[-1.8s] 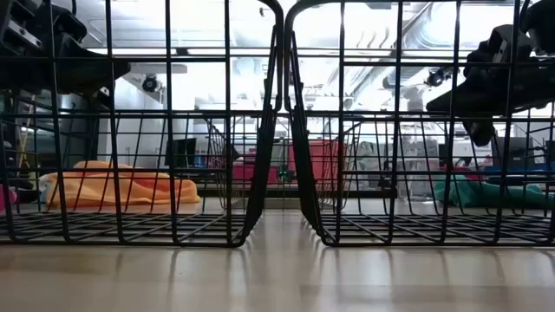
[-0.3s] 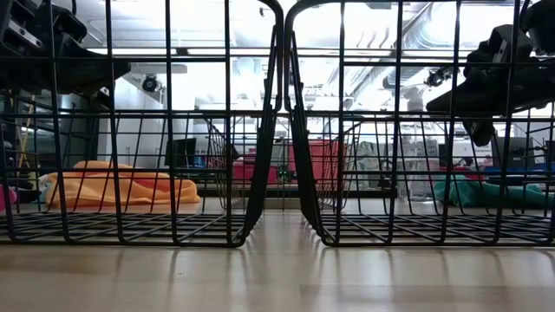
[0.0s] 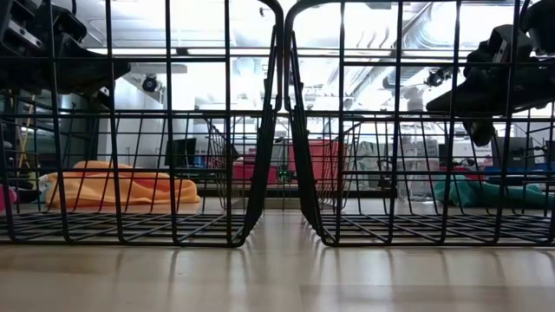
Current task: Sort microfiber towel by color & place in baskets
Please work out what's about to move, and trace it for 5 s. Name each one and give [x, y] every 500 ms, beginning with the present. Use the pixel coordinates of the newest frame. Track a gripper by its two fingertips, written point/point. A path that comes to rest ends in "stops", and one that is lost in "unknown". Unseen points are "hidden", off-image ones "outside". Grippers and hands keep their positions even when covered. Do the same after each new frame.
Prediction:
teal towel 1: [490, 193] [490, 193] [490, 193] [490, 193] [490, 193] [490, 193] [490, 193] [490, 193] [490, 193] [490, 193] [452, 137]
robot's right gripper: [426, 110]/[426, 110] [426, 110]/[426, 110] [426, 110]/[426, 110] [426, 110]/[426, 110] [426, 110]/[426, 110] [417, 69]/[417, 69] [405, 28]/[405, 30] [457, 106]/[478, 112] [460, 177]/[491, 173] [452, 201]/[476, 195] [460, 140]/[461, 140]

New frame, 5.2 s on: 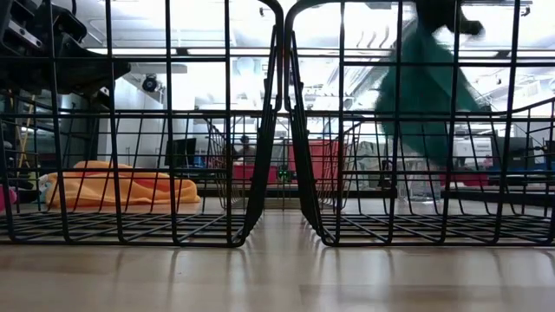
teal towel 1: [427, 100] [342, 73] [302, 124] [291, 146] [287, 132] [281, 145] [280, 171] [279, 175] stops
orange towel 1: [120, 185] [120, 185] [120, 185] [120, 185] [120, 185] [120, 185] [120, 185] [120, 185] [120, 185] [127, 184] [143, 183]
robot's left gripper: [128, 67]/[128, 67] [128, 67]/[128, 67] [128, 67]/[128, 67] [128, 67]/[128, 67] [128, 67]/[128, 67] [130, 34]/[130, 34] [142, 19]/[142, 19] [174, 76]/[184, 70] [158, 173]/[173, 170] [150, 197]/[161, 196] [178, 97]/[178, 97]
robot's right gripper: [410, 46]/[410, 47] [321, 22]/[321, 22] [268, 76]/[268, 76] [280, 89]/[289, 102] [281, 26]/[289, 54] [278, 74]/[292, 92] [274, 64]/[286, 76] [282, 55]/[293, 66] [305, 63]/[316, 71] [308, 55]/[319, 65] [304, 47]/[315, 57]

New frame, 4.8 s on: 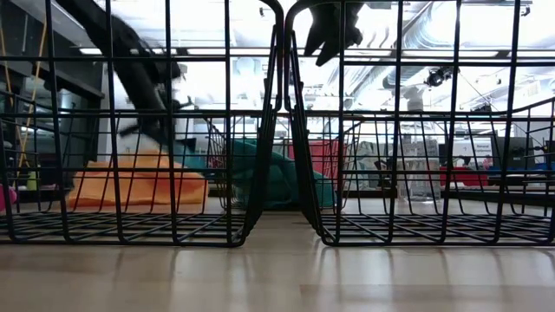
teal towel 2: [186, 165] [204, 97] [222, 30] [278, 38] [291, 61] [289, 91] [293, 121] [298, 141] [307, 150] [316, 158] [316, 158]
orange towel 1: [139, 182] [148, 185] [158, 187] stops
robot's left gripper: [175, 152]/[176, 152] [169, 39]/[169, 39] outside outside outside [274, 28]/[274, 28] [276, 67]/[276, 67] [282, 78]/[284, 74] [284, 74]/[289, 56] [221, 46]/[223, 25] [159, 122]/[171, 115]
robot's right gripper: [307, 55]/[318, 64] [312, 20]/[322, 33] outside/[340, 11] [333, 3]/[344, 13] [336, 7]/[347, 16] [337, 8]/[348, 17] [338, 9]/[350, 18] [341, 12]/[353, 21] [344, 15]/[356, 24] [344, 15]/[356, 23] [348, 18]/[359, 26]

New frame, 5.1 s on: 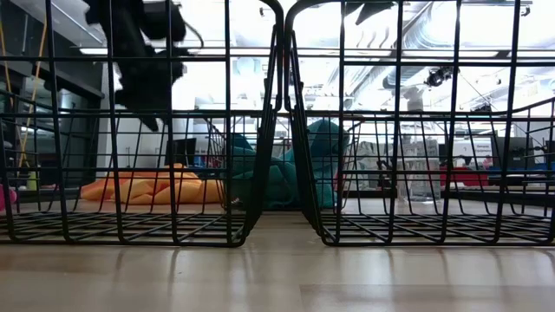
orange towel 1: [158, 187] [157, 188] [156, 189] [167, 122] [175, 34] [127, 26] [111, 141] [105, 178] [109, 181] stops
black wire basket: [425, 126] [425, 126] [425, 126] [425, 126] [425, 126] [425, 126] [425, 126] [425, 126] [425, 126] [429, 126] [437, 126]
robot's left gripper: [157, 132]/[168, 127] [159, 154]/[165, 152] [142, 199]/[147, 200] [161, 118]/[161, 118] outside outside [76, 109]/[75, 108] [60, 130]/[28, 109] [52, 128]/[19, 97] [43, 124]/[7, 87] [41, 124]/[6, 87]
robot's right gripper: [345, 16]/[357, 24] [344, 15]/[357, 25] [344, 15]/[358, 25] [350, 21]/[362, 28] [351, 29]/[362, 34] outside/[343, 11] outside outside outside outside outside

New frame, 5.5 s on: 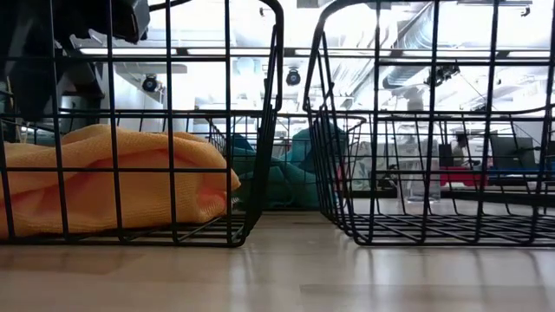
orange towel 1: [111, 182] [111, 182] [111, 182] [111, 182] [112, 189] [113, 195] stops
orange towel 2: hidden hidden [279, 5] [115, 5] [111, 67] [136, 124] [139, 134] stops
robot's left gripper: [25, 118]/outside [35, 59]/outside outside outside outside outside outside outside outside outside outside
robot's right gripper: outside outside outside outside outside outside outside outside/[458, 9] outside/[449, 14] stops

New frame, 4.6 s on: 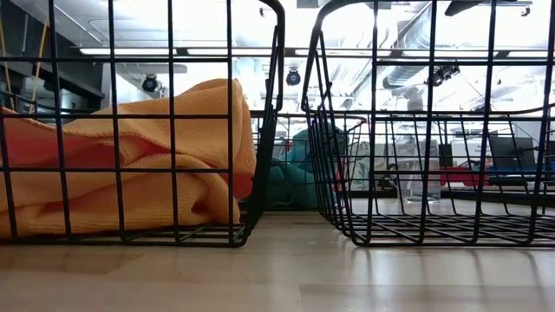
teal towel 3: hidden hidden hidden [247, 17] [298, 58] [307, 92] [276, 113] [263, 148] [266, 150] stops
robot's left gripper: outside outside outside outside outside [294, 29]/[294, 29] [269, 54]/[269, 54] [250, 120]/[250, 120] [281, 111]/[285, 108] [255, 66]/[265, 53] outside
robot's right gripper: outside/[450, 15] outside/[450, 16] outside/[451, 18] outside/[438, 14] outside outside outside outside outside outside outside

